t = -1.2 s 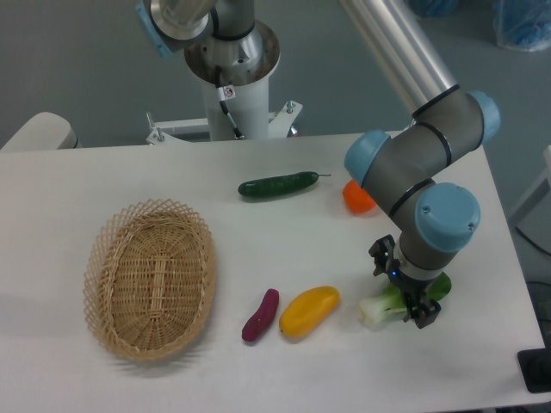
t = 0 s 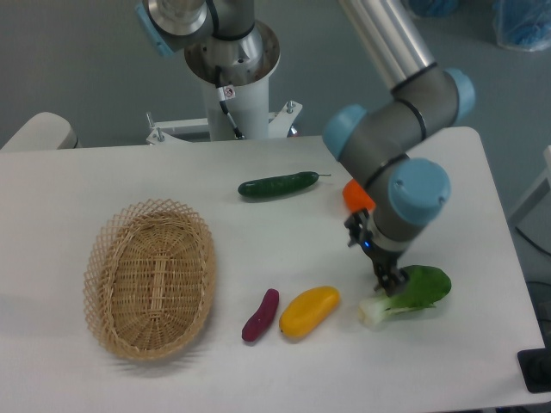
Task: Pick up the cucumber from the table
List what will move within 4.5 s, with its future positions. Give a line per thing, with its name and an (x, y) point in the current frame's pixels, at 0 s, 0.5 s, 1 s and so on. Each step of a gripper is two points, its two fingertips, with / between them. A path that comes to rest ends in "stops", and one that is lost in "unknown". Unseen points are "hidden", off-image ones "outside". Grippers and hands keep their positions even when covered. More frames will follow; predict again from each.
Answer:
dark green cucumber: (279, 185) (279, 185) (279, 185) (279, 185) (277, 187) (281, 194) (301, 211) (336, 246) (362, 284) (371, 304)
gripper: (380, 290)/(355, 249) (345, 241)/(323, 203) (318, 212)/(299, 175) (297, 198)/(279, 162) (289, 197)/(273, 166) (283, 193)/(280, 188) (307, 210)/(304, 207) (344, 245)/(341, 241) (370, 285)/(367, 282) (382, 309)/(379, 306)

